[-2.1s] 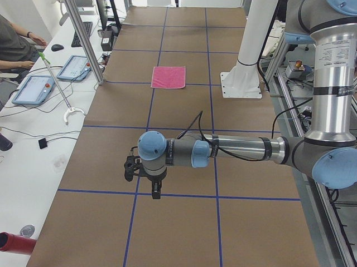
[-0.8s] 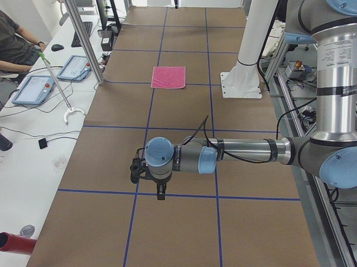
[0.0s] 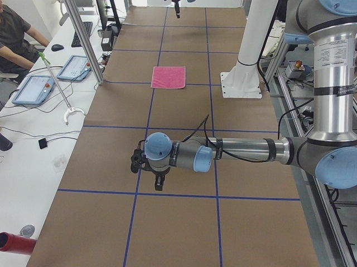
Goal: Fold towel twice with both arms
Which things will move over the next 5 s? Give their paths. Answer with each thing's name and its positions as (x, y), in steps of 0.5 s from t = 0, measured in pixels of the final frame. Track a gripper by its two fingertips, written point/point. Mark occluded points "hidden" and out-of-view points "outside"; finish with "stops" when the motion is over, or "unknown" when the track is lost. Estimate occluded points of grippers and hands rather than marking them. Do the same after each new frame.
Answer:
robot's left gripper: (160, 185)/(164, 165) (160, 172)/(161, 153) (164, 136)/(162, 120) (170, 112)/(166, 99) (172, 107)/(169, 94) (173, 107)/(169, 94) (173, 107)/(169, 94) (173, 107)/(169, 95) (173, 107)/(170, 95) (174, 107)/(170, 94) (180, 97)/(175, 86)
robot's right gripper: (180, 20)/(179, 18) (178, 36)/(179, 33) (182, 55)/(185, 52) (184, 66)/(188, 61) (184, 68)/(188, 63) (183, 69)/(187, 64) (182, 69)/(186, 66) (182, 70)/(186, 67) (183, 69)/(185, 68) stops

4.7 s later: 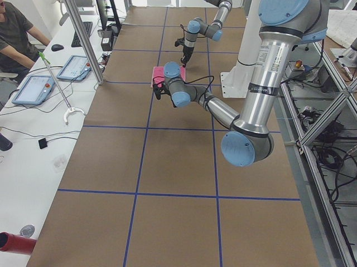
pink and grey towel: (168, 77) (169, 77) (169, 77) (170, 77) (170, 77) (170, 77) (170, 77) (171, 77) (172, 78) (176, 78) (179, 79)
robot's left gripper: (176, 104)/(171, 92) (185, 93)/(179, 83) (186, 89)/(182, 81) (184, 89)/(181, 83) (185, 88)/(183, 84) (186, 88)/(184, 85) (185, 87)/(185, 86) (186, 85)/(186, 85) (188, 86)/(188, 86) (192, 84)/(192, 84) (197, 82)/(197, 82)
robot's right gripper: (184, 68)/(184, 68) (185, 66)/(185, 66) (185, 65)/(185, 65) (186, 65)/(186, 65) (186, 66)/(186, 66) (186, 66)/(186, 66) (186, 66)/(186, 66) (186, 66)/(186, 66) (189, 67)/(189, 67) (191, 66)/(191, 66) (193, 65)/(193, 65)

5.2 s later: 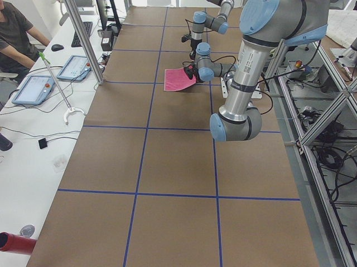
robot's left gripper: (197, 82)/(197, 82) (196, 84)/(196, 84) (196, 84)/(196, 84) (194, 84)/(194, 84) (185, 84)/(185, 84) (179, 84)/(179, 84) (175, 85)/(175, 85) (173, 86)/(173, 86) (171, 86)/(170, 85) (170, 87)/(164, 78) (169, 86)/(163, 76)
robot's right gripper: (193, 65)/(194, 65) (194, 65)/(194, 65) (194, 65)/(194, 65) (193, 64)/(194, 64) (183, 65)/(183, 65) (176, 65)/(176, 65) (171, 65)/(171, 65) (170, 67)/(170, 67) (168, 68)/(170, 67) (166, 67)/(171, 65) (171, 65)/(177, 64)

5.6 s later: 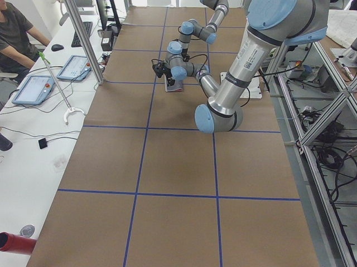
pink and grey towel: (174, 80) (174, 80) (174, 80) (175, 80) (177, 79) (188, 79) (187, 79) (186, 79) (186, 79) (187, 81) (188, 82)
robot's left gripper: (168, 86)/(162, 76) (168, 86)/(161, 76) (168, 86)/(161, 76) (168, 86)/(161, 75) (169, 82)/(162, 72) (172, 79)/(166, 69) (177, 84)/(170, 74) (186, 86)/(179, 78) (191, 89)/(185, 82) (192, 90)/(188, 84) (192, 90)/(189, 86)
robot's right gripper: (174, 70)/(182, 69) (175, 71)/(182, 71) (178, 73)/(182, 72) (181, 72)/(181, 72) (187, 71)/(187, 71) (199, 72)/(199, 72) (203, 74)/(205, 73) (188, 68)/(197, 66) (181, 66)/(190, 64) (177, 63)/(186, 61) (174, 61)/(184, 58)

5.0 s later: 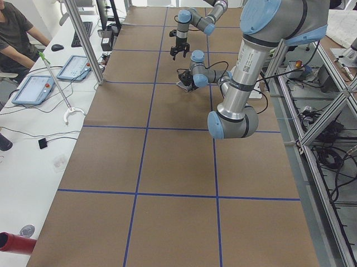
pink and grey towel: (188, 82) (188, 82) (184, 82) (180, 82) (176, 82) (171, 83) (166, 85) stops
robot's left gripper: (192, 90)/(189, 86) (192, 90)/(190, 87) (190, 87)/(190, 87) (178, 84)/(178, 84) (163, 83)/(163, 83) (154, 81)/(154, 81) (154, 82)/(150, 75) (164, 87)/(159, 78) (178, 90)/(174, 83) (182, 93)/(178, 86) (183, 93)/(179, 87)
robot's right gripper: (174, 61)/(184, 58) (174, 61)/(184, 58) (174, 61)/(184, 58) (174, 60)/(184, 58) (174, 60)/(184, 58) (174, 60)/(183, 58) (173, 60)/(183, 57) (172, 60)/(182, 57) (168, 56)/(178, 54) stops

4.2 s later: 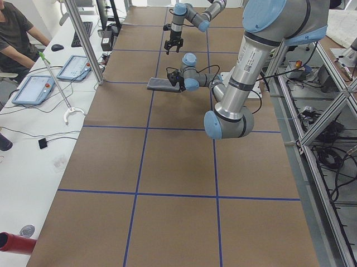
pink and grey towel: (165, 85) (165, 85) (165, 85) (166, 85) (172, 86) (177, 87) (180, 87) (181, 88) (178, 88) (175, 87) (174, 87)
robot's left gripper: (180, 91)/(176, 85) (182, 93)/(179, 87) (182, 92)/(179, 88) (181, 88)/(181, 88) (183, 84)/(183, 84) (195, 87)/(195, 87) (198, 91)/(198, 91) (192, 89)/(192, 89) (179, 80)/(179, 80) (169, 80)/(169, 80) (166, 82)/(166, 82)

